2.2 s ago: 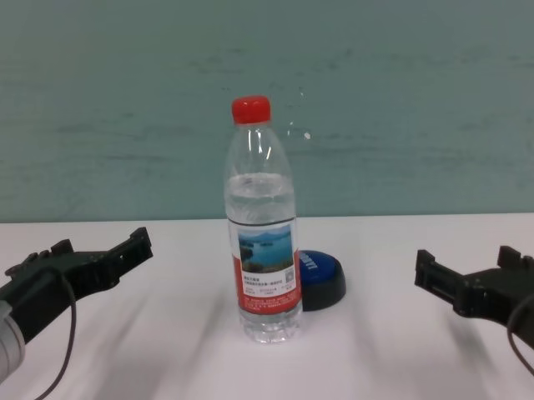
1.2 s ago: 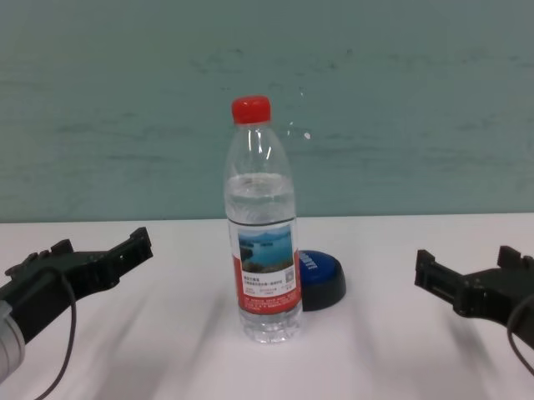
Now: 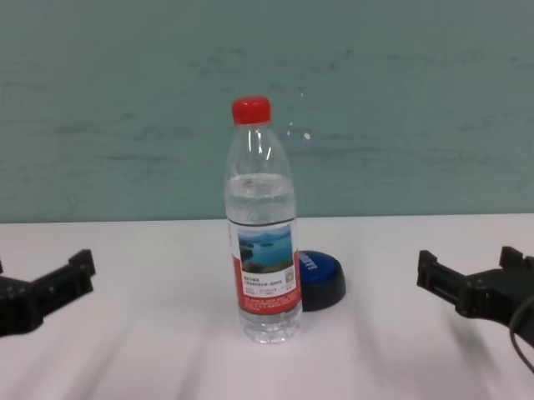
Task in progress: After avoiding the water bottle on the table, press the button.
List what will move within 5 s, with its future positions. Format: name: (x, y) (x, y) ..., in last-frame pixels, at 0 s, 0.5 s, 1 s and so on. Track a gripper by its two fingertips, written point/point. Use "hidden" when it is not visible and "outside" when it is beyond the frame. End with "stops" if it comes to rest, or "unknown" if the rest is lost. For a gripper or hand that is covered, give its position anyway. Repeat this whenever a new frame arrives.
robot's left gripper: outside/(72, 254) (44, 244)/(126, 277) (107, 244)/(181, 287) (144, 234)/(218, 287) (136, 228)/(215, 290) (115, 227)/(195, 293) (84, 232)/(164, 294) (20, 235)/(98, 286) outside/(59, 268) (20, 205)/(84, 248) (76, 203)/(135, 244)

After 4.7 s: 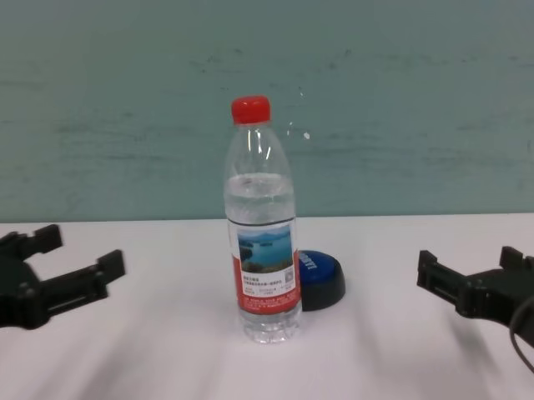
robot's left gripper: (44, 203)/(106, 245) (89, 202)/(147, 242) (93, 202)/(149, 242) (65, 193)/(119, 236) (69, 172)/(119, 215) (98, 157)/(144, 198) (115, 153)/(159, 191) (136, 154)/(176, 191) (169, 155)/(207, 190) (186, 153)/(222, 189) (176, 149)/(214, 185)

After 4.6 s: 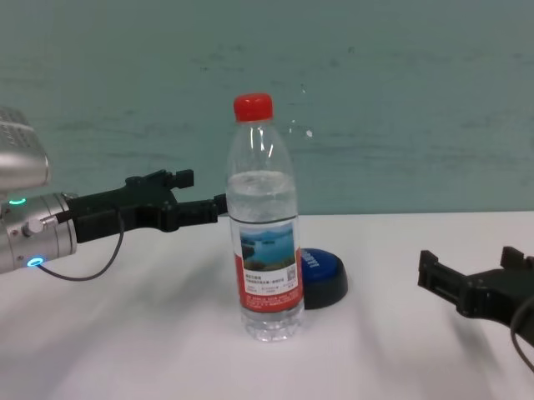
robot's left gripper: (186, 153)/(222, 189) (171, 148)/(209, 183) (125, 138)/(172, 171) (86, 137)/(144, 169) (74, 152)/(140, 183) (78, 183)/(151, 214) (98, 214)/(174, 249) (123, 227)/(201, 270) (112, 222)/(196, 267) (72, 230)/(161, 271) (49, 229)/(137, 263)

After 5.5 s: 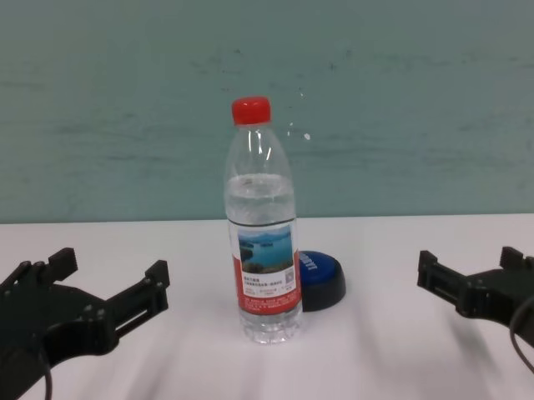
robot's right gripper: (422, 246)/(500, 245) (442, 244)/(518, 239) (466, 232)/outside (461, 221)/outside (428, 245)/(500, 223) (405, 266)/(474, 242) (415, 273)/(484, 251) (444, 258)/(511, 235) (461, 239)/(527, 216) (464, 241)/(530, 218) (467, 229)/(532, 206)

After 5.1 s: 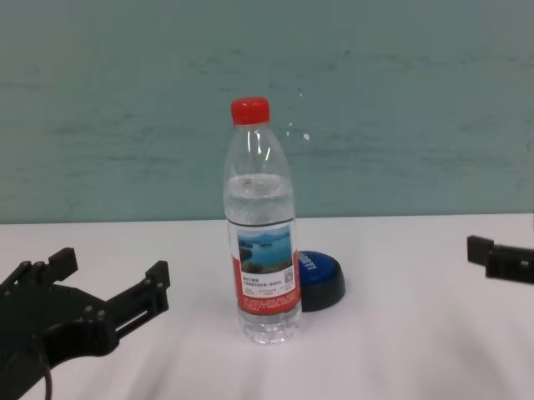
robot's right gripper: (469, 223)/(532, 200) (470, 176)/(529, 154) (436, 150)/(488, 131) (403, 151)/(450, 134) (376, 170)/(421, 152) (354, 181)/(399, 165) (339, 187)/(382, 171) (324, 194)/(367, 178) (308, 200)/(351, 184) (297, 209)/(340, 193) (291, 223)/(333, 207)

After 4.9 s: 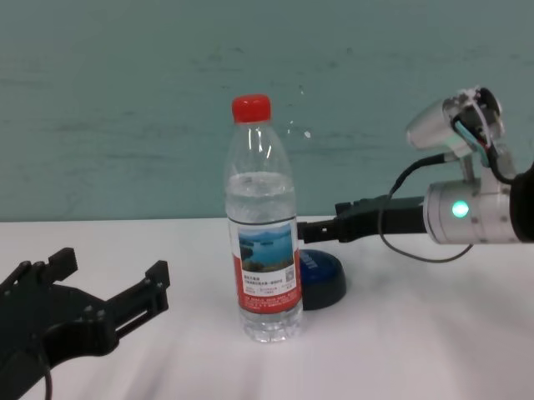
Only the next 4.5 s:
robot's right gripper: (292, 220)/(334, 204) (289, 234)/(331, 217) (289, 245)/(331, 228) (289, 218)/(332, 201) (295, 178)/(340, 161) (329, 157)/(375, 139) (377, 139)/(426, 122) (415, 149)/(467, 131) (451, 161)/(507, 149) (453, 169)/(511, 163)

